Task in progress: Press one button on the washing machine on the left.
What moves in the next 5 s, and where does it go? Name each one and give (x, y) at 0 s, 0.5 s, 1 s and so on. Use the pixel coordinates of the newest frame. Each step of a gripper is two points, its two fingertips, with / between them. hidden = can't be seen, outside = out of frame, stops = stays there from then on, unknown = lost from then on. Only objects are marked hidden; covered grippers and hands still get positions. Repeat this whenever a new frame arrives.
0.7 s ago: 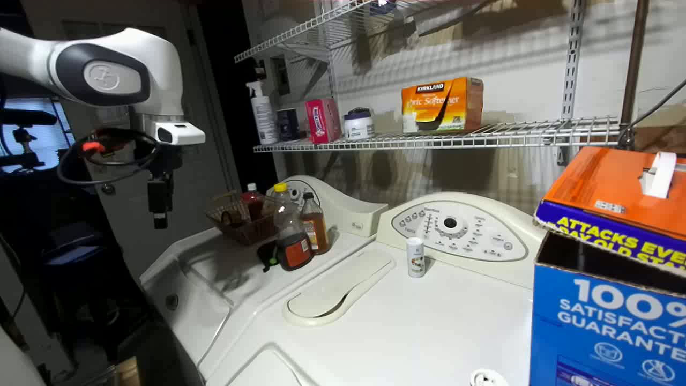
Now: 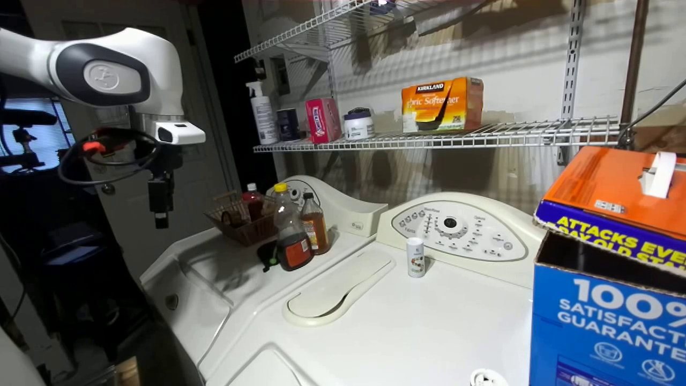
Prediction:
gripper: (165, 226)/(171, 210) (229, 205)/(225, 193) (314, 188)/(304, 184) (358, 198)/(354, 198) (387, 213)/(387, 213) (393, 218)/(393, 218) (403, 228)/(403, 228) (412, 235)/(412, 235) (417, 237)/(416, 236) (423, 238)/(423, 238) (424, 239)/(424, 239)

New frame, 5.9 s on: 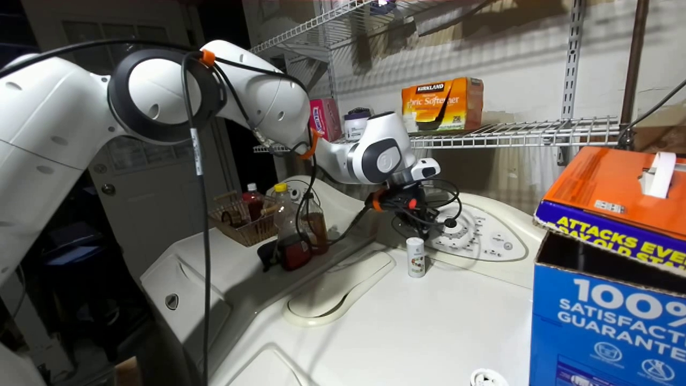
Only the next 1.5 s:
gripper: (426, 239)/(425, 239) (426, 239)/(426, 239) (429, 230)/(428, 230) (412, 234)/(411, 233)

